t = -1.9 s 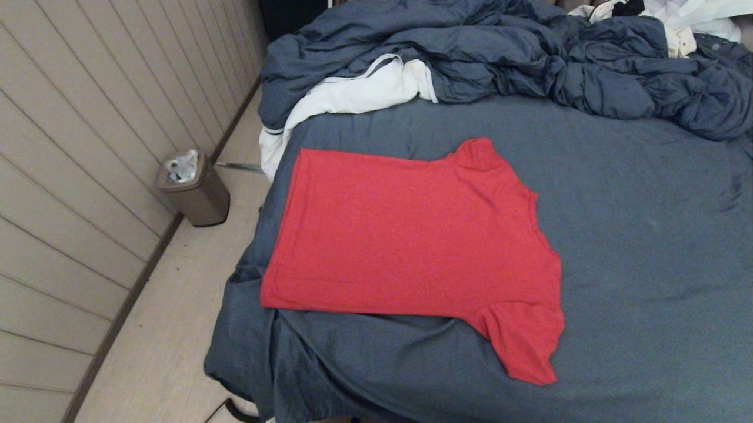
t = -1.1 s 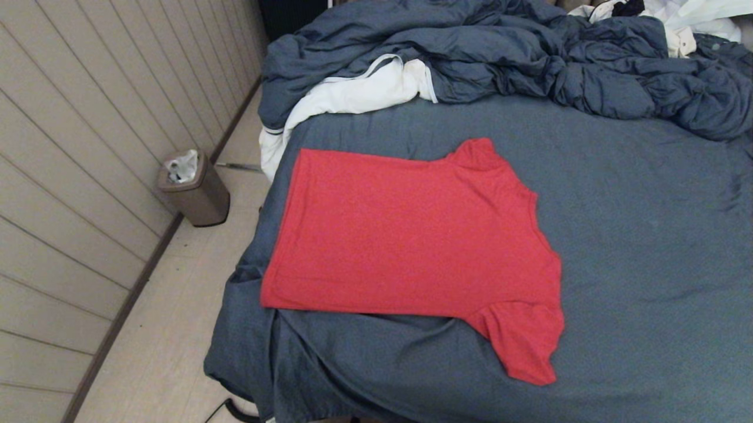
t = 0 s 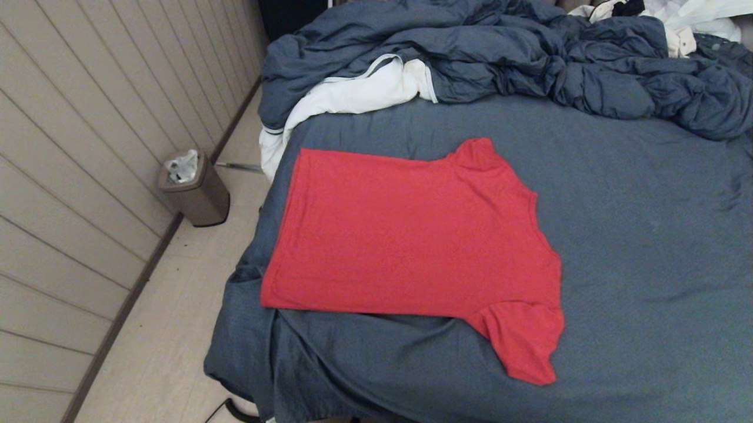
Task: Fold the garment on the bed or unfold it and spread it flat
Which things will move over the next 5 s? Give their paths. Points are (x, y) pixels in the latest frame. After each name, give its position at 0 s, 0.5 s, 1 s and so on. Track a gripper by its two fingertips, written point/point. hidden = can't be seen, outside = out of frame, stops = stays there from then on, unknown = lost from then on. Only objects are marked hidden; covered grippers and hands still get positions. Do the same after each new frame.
robot's left gripper: outside (74, 210)/(76, 210) (258, 271)/(259, 271) (278, 294)/(301, 293) (281, 268)/(315, 265) (268, 268)/(307, 263) (268, 277)/(309, 272) (283, 288)/(325, 286) (283, 292)/(319, 290) (297, 290)/(299, 290) (298, 290)/(298, 289)
robot's right gripper: outside (723, 266)/(726, 266) (634, 318)/(636, 319) (603, 325)/(629, 335) (599, 314)/(642, 329) (598, 310)/(648, 326) (597, 310)/(649, 327) (597, 312)/(650, 329) (598, 312)/(652, 329) (597, 313)/(651, 330) (582, 331)/(634, 348)

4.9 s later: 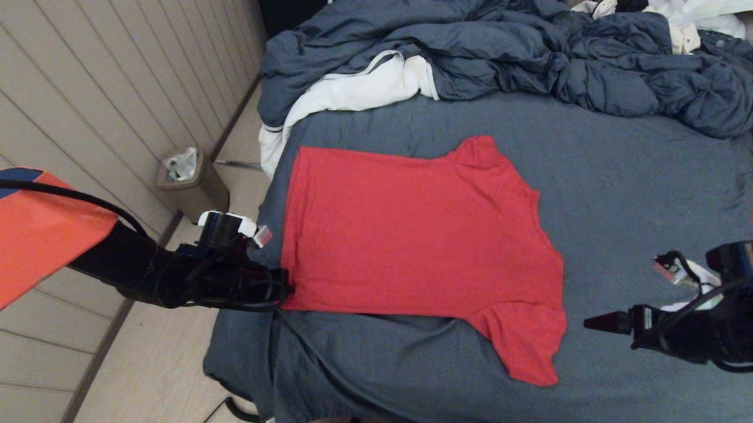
red t-shirt: (424, 246) (424, 246) (424, 246) (425, 246) (426, 247) (428, 256) (429, 281) (429, 296) (429, 286) (428, 276) (428, 274)
robot's left gripper: (297, 290)/(298, 290) (298, 290)/(299, 289) (298, 287)/(298, 286) (297, 285)/(298, 285) (295, 286)/(296, 286) (280, 299)/(281, 299) (267, 320)/(268, 320) (253, 348)/(254, 348) (266, 314)/(267, 314) (276, 307)/(277, 307) (288, 296)/(289, 296)
robot's right gripper: (588, 325)/(640, 342) (562, 335)/(611, 349) (534, 335)/(579, 345) (531, 328)/(550, 333) (546, 333)/(547, 333) (573, 361)/(575, 362) (596, 393)/(598, 393) outside (614, 375)/(616, 375) (591, 357)/(592, 357) (574, 344)/(576, 344)

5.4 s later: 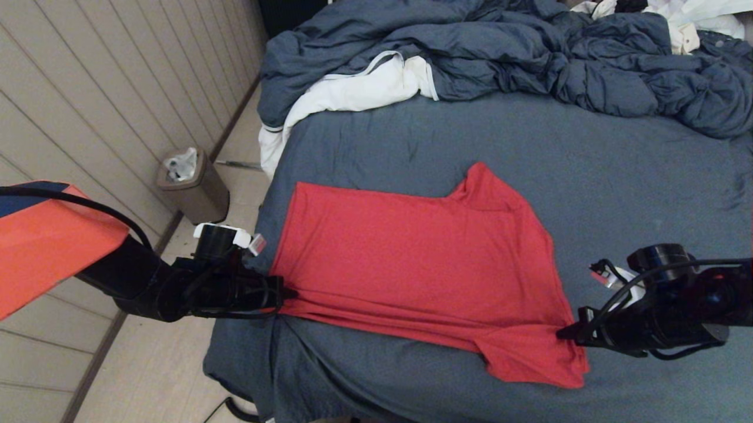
robot's left gripper: (283, 295)/(298, 293) (266, 283)/(297, 277) (245, 281)/(268, 276) (246, 323)/(247, 323) (260, 321)/(261, 321) (264, 317)/(265, 317) (267, 312)/(268, 312) (268, 311)/(269, 311) (270, 308)/(271, 308) (270, 306)/(271, 306) (272, 291)/(273, 291)
robot's right gripper: (563, 338)/(580, 342) (561, 327)/(598, 337) (587, 350)/(611, 355) (606, 393)/(610, 393) (583, 396)/(617, 397) (571, 395)/(616, 396) (548, 392)/(593, 390) (548, 388)/(578, 387) (558, 384)/(560, 384) (560, 367)/(561, 367) (561, 294)/(563, 295)

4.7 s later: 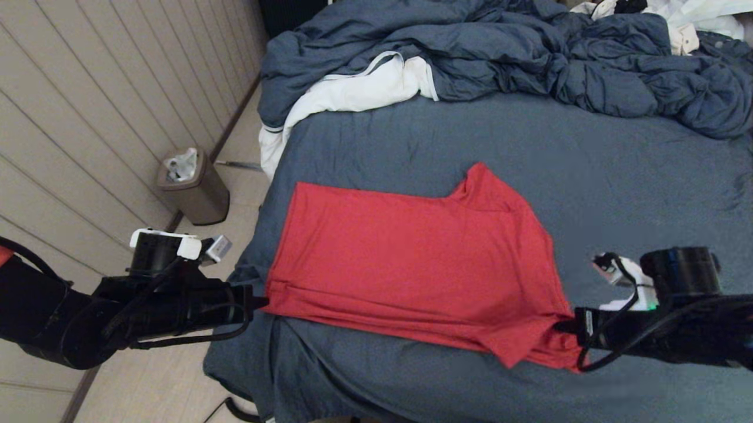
robot's left gripper: (271, 301)/(272, 301) (272, 286)/(273, 285) (272, 285)/(273, 285) (270, 283)/(271, 283) (277, 283)/(277, 283) (291, 289)/(292, 289) (305, 295)/(312, 295) (319, 313)/(350, 320) (307, 308)/(347, 317) (291, 282)/(332, 288) (288, 287)/(330, 293)
robot's right gripper: (561, 328)/(562, 328) (560, 278)/(561, 278) (551, 293)/(558, 295) (540, 293)/(573, 304) (570, 305)/(578, 308) (575, 321)/(576, 321) (573, 307)/(574, 307) (566, 311)/(568, 312) (564, 315)/(566, 316) stops

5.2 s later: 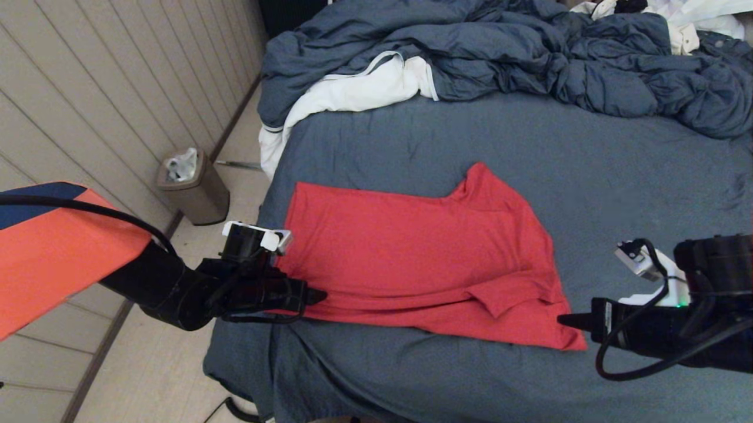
robot's left gripper: (289, 286)/(331, 293) (298, 286)/(323, 291) (310, 285)/(311, 285) (309, 264)/(310, 264) (294, 275)/(301, 278) (277, 278)/(305, 291) (265, 281)/(302, 297) (274, 286)/(292, 294) (283, 281)/(284, 281) (290, 244)/(291, 245) (294, 252)/(295, 252)
robot's right gripper: (564, 319)/(566, 320) (565, 319)/(567, 320) (564, 317)/(565, 317) (563, 317)/(565, 317) (564, 321)/(565, 322) (566, 322)/(568, 322) (566, 323)/(567, 324) (565, 324)/(566, 324) (564, 322)/(565, 323) (563, 306)/(564, 307) (561, 293)/(563, 293)

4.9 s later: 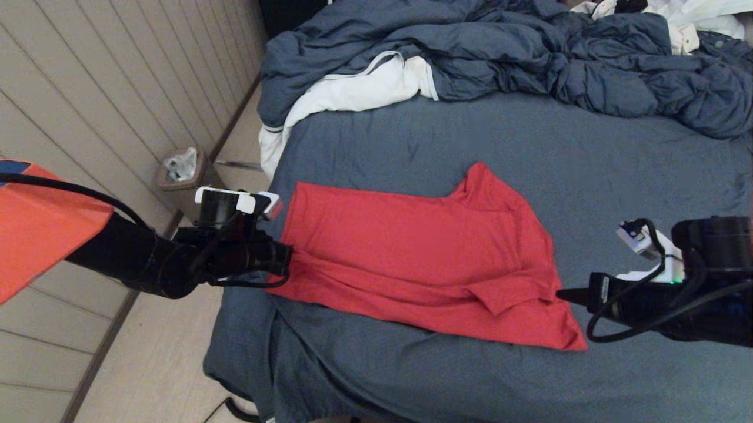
robot's left gripper: (294, 249)/(295, 249) (287, 252)/(301, 257) (262, 232)/(295, 239) (248, 233)/(289, 238) (242, 231)/(285, 233) (234, 276)/(277, 278) (241, 277)/(283, 277) (249, 270)/(289, 271) (257, 270)/(297, 271) (263, 265)/(303, 267) (271, 266)/(312, 270)
robot's right gripper: (562, 294)/(563, 294) (560, 292)/(562, 293) (563, 293)/(564, 293) (573, 273)/(575, 274) (581, 271)/(583, 272) (583, 305)/(609, 311) (570, 312)/(614, 321) (559, 313)/(608, 322) (557, 319)/(609, 329) stops

